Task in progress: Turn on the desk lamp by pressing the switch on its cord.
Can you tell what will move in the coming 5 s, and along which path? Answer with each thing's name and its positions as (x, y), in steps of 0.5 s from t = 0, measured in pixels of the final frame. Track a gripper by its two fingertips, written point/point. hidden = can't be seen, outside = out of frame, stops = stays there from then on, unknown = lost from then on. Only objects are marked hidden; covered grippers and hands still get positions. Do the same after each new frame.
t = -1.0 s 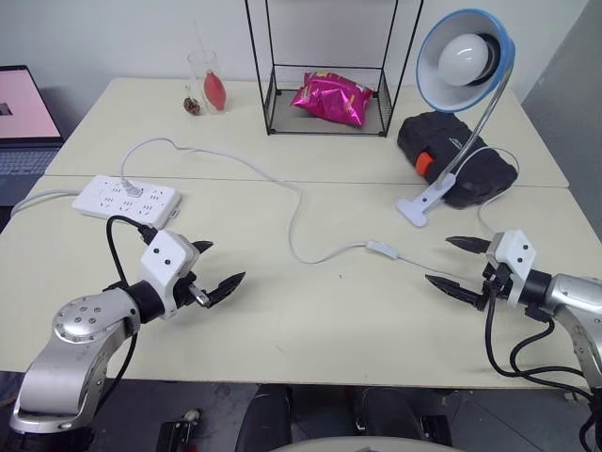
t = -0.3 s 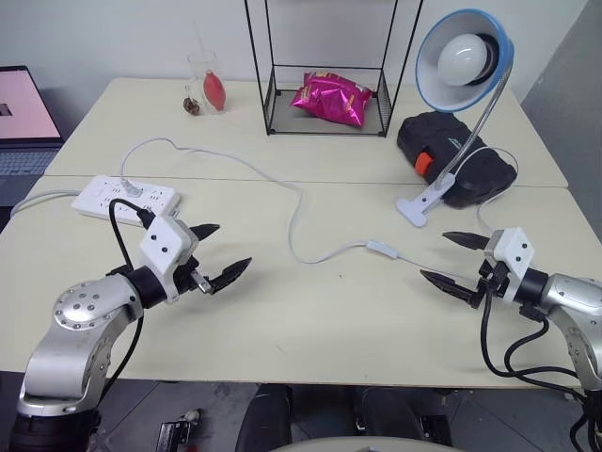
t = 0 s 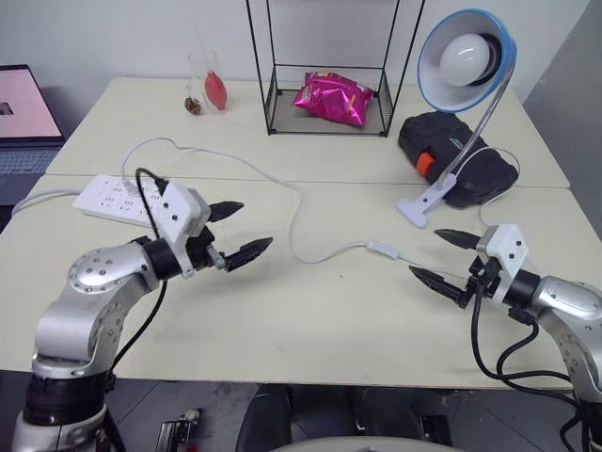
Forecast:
white inline cord switch: (382, 250) (382, 250) (382, 250) (382, 250) (384, 250) (387, 250) (369, 234) (353, 207) (360, 225) (354, 228) (353, 227)
left gripper: (244, 204)/(273, 238) (337, 205)/(357, 237) (367, 224)/(384, 250) (362, 238)/(378, 259) (369, 239)/(383, 256) (373, 242)/(384, 253) (358, 225)/(364, 237) (342, 202)/(351, 218) (350, 219)/(357, 236) (345, 222)/(352, 238) (343, 222)/(350, 239)
right gripper: (434, 232)/(408, 266) (441, 250)/(414, 284) (451, 266)/(418, 299) (452, 269)/(419, 302) (450, 271)/(416, 304) (448, 274)/(414, 307) (442, 270)/(409, 303) (409, 280)/(380, 288) (358, 242)/(354, 240) (357, 233)/(352, 221) (353, 232)/(347, 221)

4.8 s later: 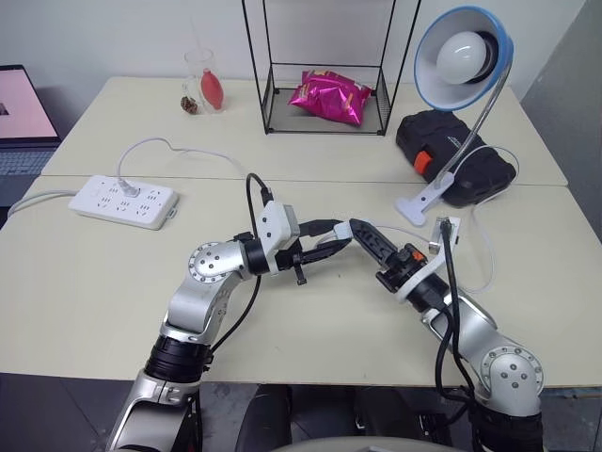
right gripper: (356, 232)/(350, 219) (350, 233)/(343, 224) (353, 231)/(345, 219) (356, 232)/(350, 220) (357, 233)/(352, 221) (358, 233)/(354, 222) (355, 232)/(349, 226) (354, 232)/(348, 227) (362, 246)/(351, 244) (373, 264)/(354, 264) (395, 273)/(369, 291)

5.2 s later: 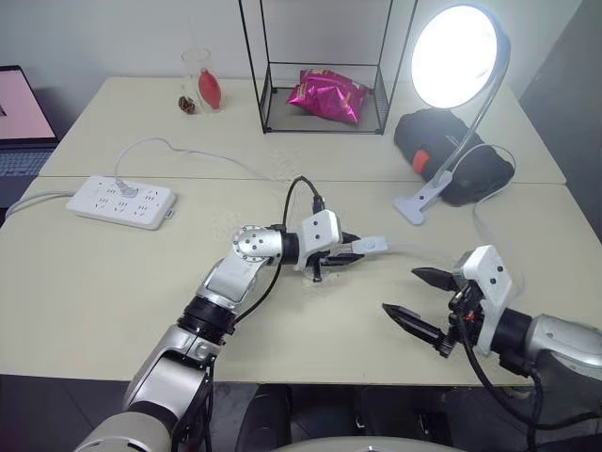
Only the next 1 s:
left gripper: (361, 239)/(365, 254) (357, 249)/(361, 263) (338, 231)/(345, 266)
right gripper: (411, 270)/(382, 304) (428, 263)/(401, 302) (433, 258)/(405, 298)

